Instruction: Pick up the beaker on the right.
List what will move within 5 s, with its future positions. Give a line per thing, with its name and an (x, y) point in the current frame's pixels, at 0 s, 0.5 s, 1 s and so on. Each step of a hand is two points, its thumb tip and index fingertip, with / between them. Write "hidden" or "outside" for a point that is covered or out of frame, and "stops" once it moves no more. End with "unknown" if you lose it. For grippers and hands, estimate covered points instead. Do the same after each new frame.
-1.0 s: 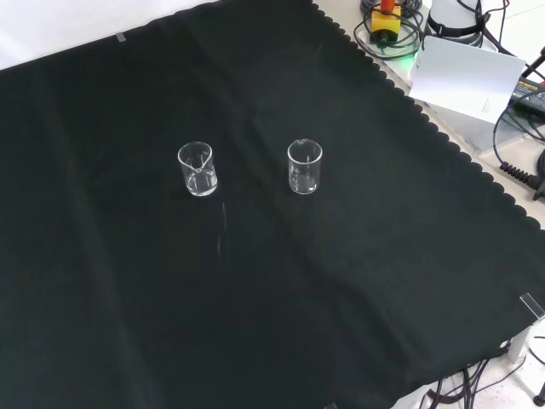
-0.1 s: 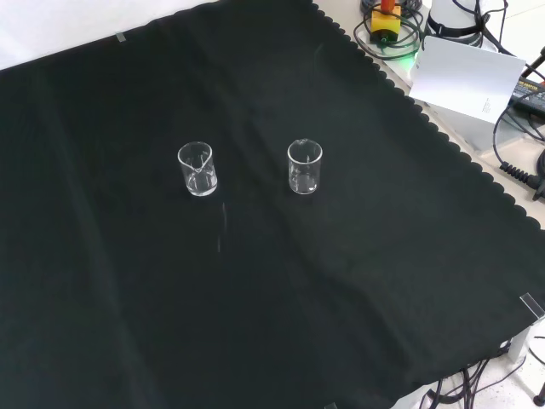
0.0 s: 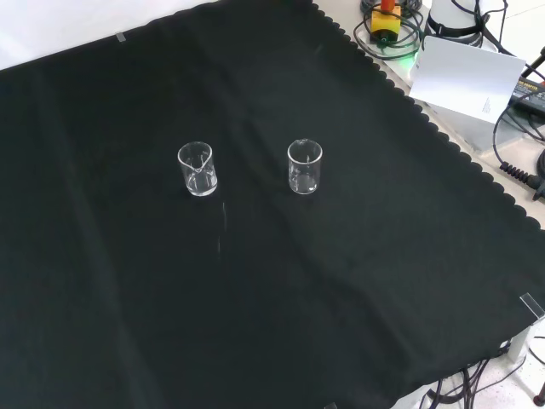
white five-fingered robot hand: outside outside (247, 20)/(188, 4) (229, 46)/(165, 32) (206, 89)/(141, 78) (208, 124)/(143, 122) (218, 138)/(153, 142) (225, 141)/(160, 146) (223, 150)/(159, 154) (222, 161)/(160, 168) (225, 164)/(163, 177)

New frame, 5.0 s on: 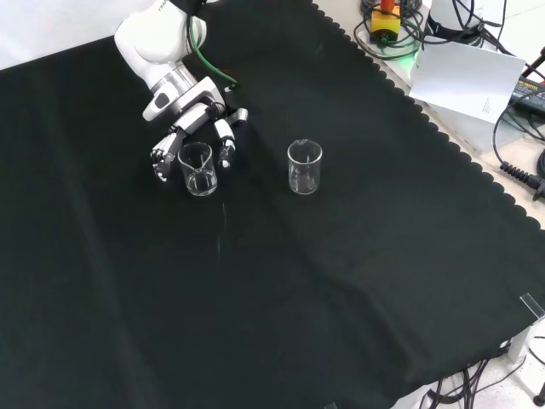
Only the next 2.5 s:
clear glass beaker: (198, 169) (199, 170) (200, 161) (201, 149) (206, 126) (209, 112)
white five-fingered robot hand: (225, 164)/(163, 177) (223, 166)/(171, 181) (224, 163)/(175, 171) (226, 156)/(179, 157) (232, 132)/(182, 134) (235, 118)/(184, 120)

